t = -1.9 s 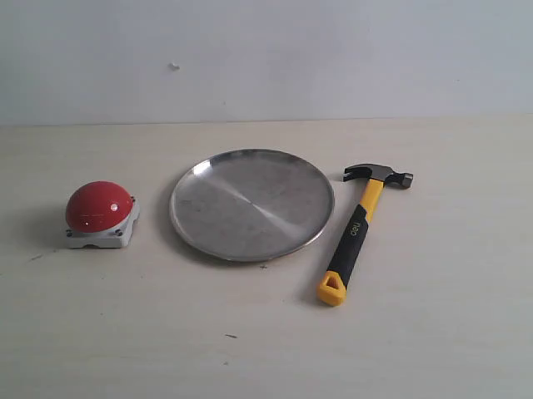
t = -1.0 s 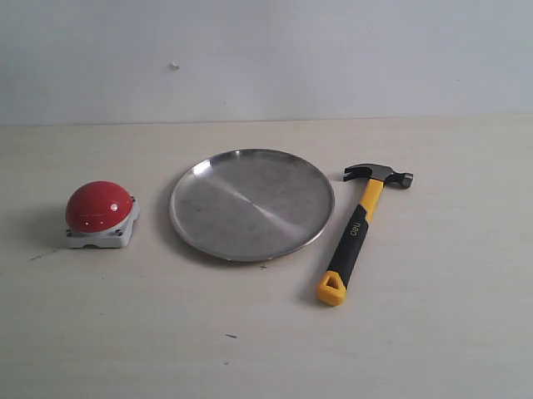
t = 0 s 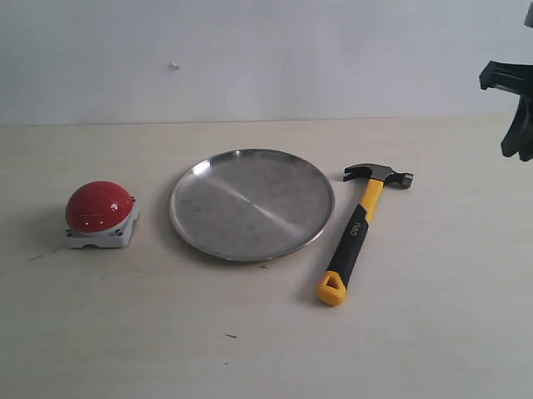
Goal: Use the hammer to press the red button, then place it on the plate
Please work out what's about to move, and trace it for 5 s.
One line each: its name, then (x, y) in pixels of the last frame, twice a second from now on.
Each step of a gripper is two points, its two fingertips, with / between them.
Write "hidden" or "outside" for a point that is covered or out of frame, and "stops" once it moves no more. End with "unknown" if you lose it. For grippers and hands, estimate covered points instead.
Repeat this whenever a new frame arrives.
yellow and black claw hammer: (358, 224) (358, 224) (358, 224) (358, 224) (358, 224) (358, 224) (358, 224) (364, 227) (371, 230) (378, 233) (377, 237)
robot's right gripper: (501, 150)/(518, 155) (459, 139)/(475, 144) (369, 168)/(404, 179) (375, 169)/(418, 179) (341, 178)/(381, 188) (347, 187)/(385, 197) (351, 194)/(390, 202) (358, 198)/(390, 202) (358, 196)/(387, 200) (363, 197)/(383, 199) (360, 198)/(380, 199)

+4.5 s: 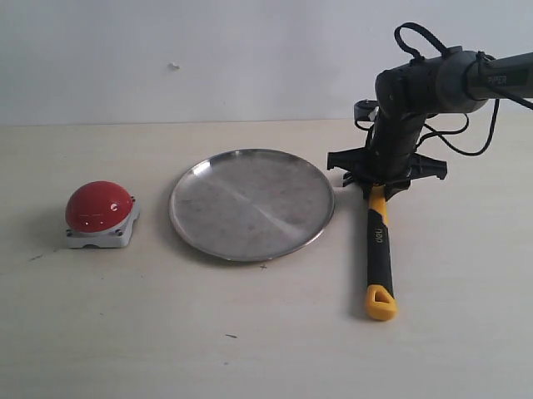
yellow and black claw hammer: (378, 233) (377, 237) (376, 241) (376, 244) (318, 251) (264, 258) (249, 264) (243, 268) (259, 250) (204, 180) (148, 212)
robot's right gripper: (363, 197)/(383, 199) (360, 198)/(380, 199) (352, 198)/(373, 200) (343, 179)/(365, 183) (291, 149)/(307, 160) (237, 172)/(255, 179) (220, 175)/(240, 180) (211, 177)/(231, 183) (240, 184)/(261, 191) (210, 92)/(234, 104) (178, 110)/(194, 127)

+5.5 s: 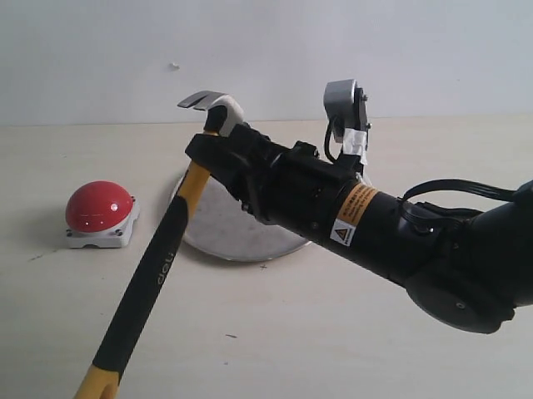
yellow and black claw hammer: (164, 246) (158, 250) (157, 250) (157, 249) (171, 241) (199, 225) (202, 210) (204, 194) (203, 191) (200, 189) (197, 185)
robot's left gripper: outside outside outside outside (56, 205)/(60, 207) (91, 188)/(129, 212) (113, 203)/(149, 226) (166, 222)/(203, 254) (177, 240)/(214, 267) (185, 242)/(199, 253) (177, 233)/(191, 245)
robot's right gripper: (189, 141)/(203, 157) (180, 143)/(193, 159) (179, 143)/(193, 160) (179, 143)/(192, 160) (191, 137)/(203, 156) (234, 138)/(243, 158) (230, 116)/(239, 136) (235, 115)/(245, 135) (236, 115)/(246, 136) (240, 120)/(251, 140) (243, 122)/(254, 143)

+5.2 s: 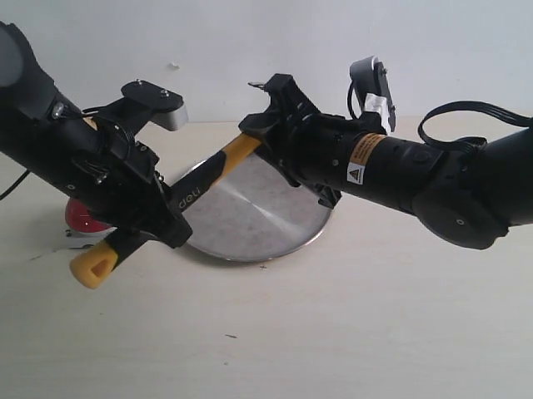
yellow and black claw hammer: (196, 183) (197, 188) (197, 191) (196, 193) (187, 180) (166, 140) (146, 101) (117, 63) (62, 50) (10, 87) (5, 104)
robot's left gripper: (177, 229)/(191, 240) (177, 222)/(191, 233) (174, 223)/(188, 235) (173, 225)/(187, 236) (172, 222)/(186, 233) (142, 162)/(158, 173) (126, 135)/(143, 147) (90, 117)/(109, 129) (45, 106)/(67, 117) outside/(2, 204) outside
robot's right gripper: (243, 122)/(256, 144) (249, 142)/(268, 169) (240, 138)/(271, 177) (234, 131)/(269, 170) (240, 136)/(277, 154) (461, 199)/(461, 199) (487, 291)/(487, 291) (518, 273)/(519, 272) (523, 289)/(523, 289) stops

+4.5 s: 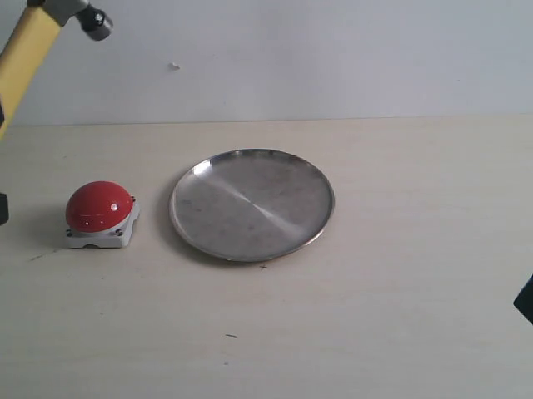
yellow and black claw hammer: (10, 87) (5, 104) (1, 121) (0, 129) (0, 133) (2, 144) (19, 178) (33, 190) (37, 189) (39, 190) (41, 191)
robot's left gripper: outside/(2, 204) outside outside outside outside outside outside/(8, 250) (6, 251)/(31, 250) (5, 252)/(30, 252) (10, 253)/(34, 253) (14, 256)/(38, 256)

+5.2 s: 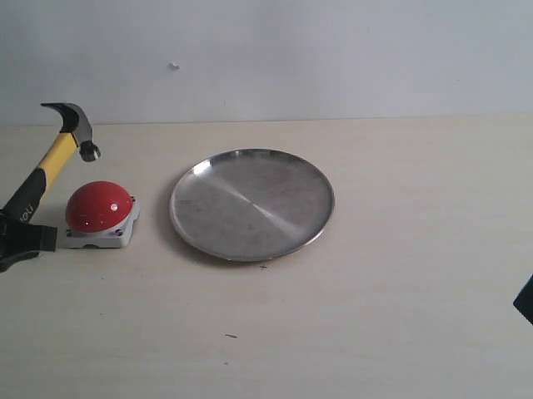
yellow and black claw hammer: (39, 180) (25, 154) (10, 128) (20, 116) (65, 126) (113, 130) (170, 109) (188, 102) (180, 103) (176, 101) (207, 98)
robot's left gripper: (12, 246)/(36, 246) outside/(23, 220) (11, 270)/(35, 270) (21, 193)/(44, 189) (86, 180)/(106, 180) (107, 153)/(128, 149) (191, 135)/(208, 126) (201, 137)/(219, 130) (186, 159)/(205, 155) (181, 140)/(201, 136) (226, 133)/(242, 125)

